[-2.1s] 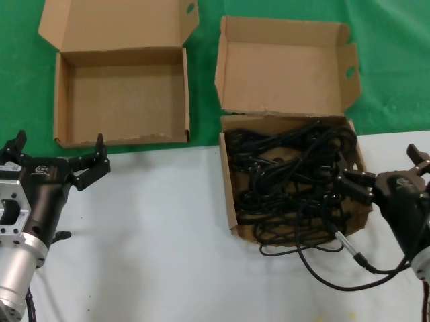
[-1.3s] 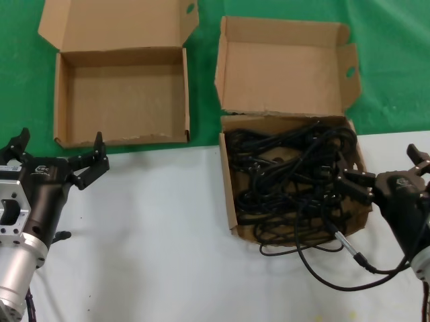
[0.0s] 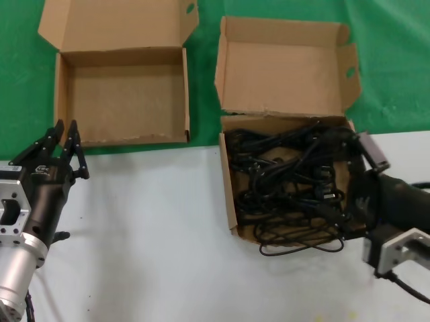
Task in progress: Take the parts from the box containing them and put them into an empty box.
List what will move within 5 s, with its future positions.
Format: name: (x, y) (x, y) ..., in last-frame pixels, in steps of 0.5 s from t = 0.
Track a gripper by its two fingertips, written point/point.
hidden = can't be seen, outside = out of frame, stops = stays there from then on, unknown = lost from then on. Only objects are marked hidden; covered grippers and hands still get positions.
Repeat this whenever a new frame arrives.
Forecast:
bundled black power cord: (301, 163) (301, 163) (301, 162) (301, 162) (298, 148) (292, 127) (223, 98) (169, 82) (144, 81) (144, 88) (144, 88)
robot's right gripper: (317, 210)/(321, 142) (307, 195)/(297, 137) (297, 185)/(288, 141) (295, 181)/(289, 157) (295, 176)/(293, 167) (292, 141)/(291, 132) (208, 104)/(206, 94) (156, 86)/(153, 76) (142, 69)/(139, 54) (197, 69)/(204, 30) (249, 92)/(276, 28)

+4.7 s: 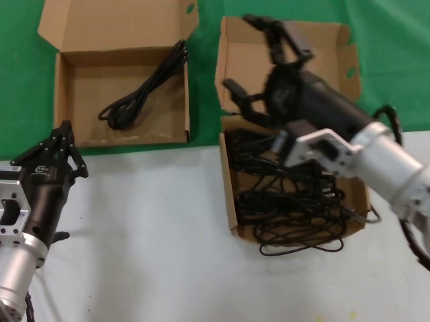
robot's left gripper: (64, 122)/(69, 122) (63, 122)/(69, 122) (56, 123)/(74, 124) (38, 127)/(86, 129) (27, 131)/(92, 133) (20, 135)/(95, 137) stops
robot's right gripper: (227, 79)/(244, 29) (252, 98)/(286, 29) (265, 109)/(316, 43) (281, 119)/(343, 65) (299, 131)/(367, 92) (320, 144)/(390, 122) (334, 154)/(403, 143) stops

